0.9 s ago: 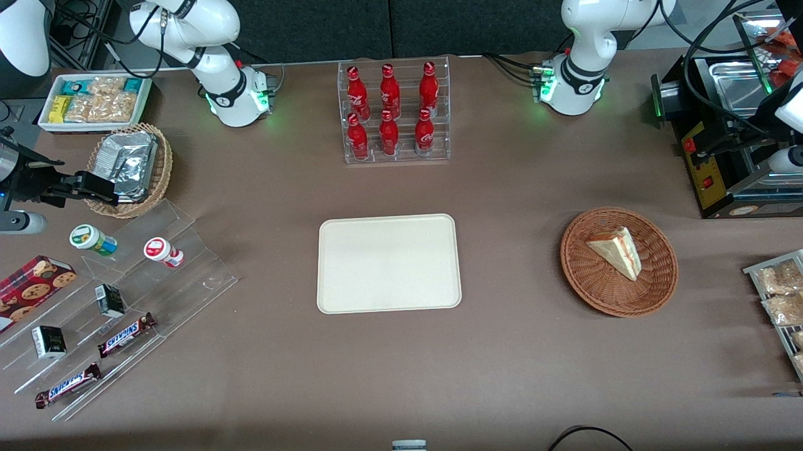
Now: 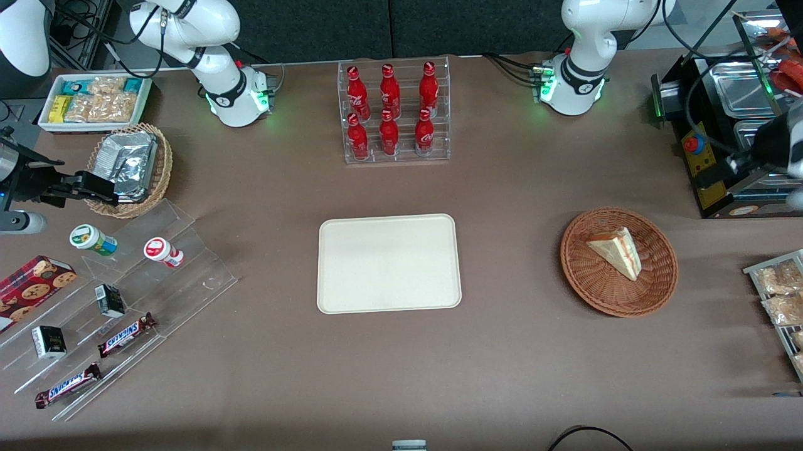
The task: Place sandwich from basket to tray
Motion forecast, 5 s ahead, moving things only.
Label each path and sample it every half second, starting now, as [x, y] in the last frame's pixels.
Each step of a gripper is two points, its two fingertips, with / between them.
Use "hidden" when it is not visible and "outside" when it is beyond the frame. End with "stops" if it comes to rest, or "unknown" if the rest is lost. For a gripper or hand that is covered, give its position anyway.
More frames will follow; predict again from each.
triangular sandwich: [616, 252] [616, 252] [616, 252] [618, 252] [623, 252] [628, 252] [601, 249] [525, 241] [451, 240] [406, 255] [396, 260]
gripper: [697, 184]/[740, 164] [649, 234]/[678, 210] [628, 248]/[651, 224] [614, 257]/[636, 234] [616, 257]/[628, 245] [640, 254]/[646, 249] [601, 240]/[607, 236] [510, 217]/[517, 214] [441, 228]/[448, 227] [404, 243]/[410, 243] [396, 248]/[402, 249]

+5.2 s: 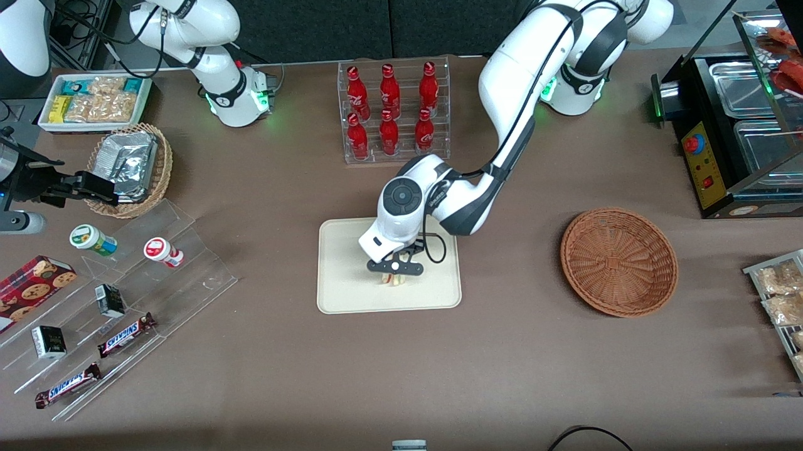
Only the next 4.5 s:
gripper: [394, 254]/[400, 255] [393, 263]/[399, 263] [384, 263]/[409, 263] [423, 263]/[461, 259] [495, 257]/[535, 255] [587, 237]/[629, 238] [647, 211]/[692, 212] [668, 186]/[717, 186] [684, 171]/[735, 171] [686, 164]/[738, 162]

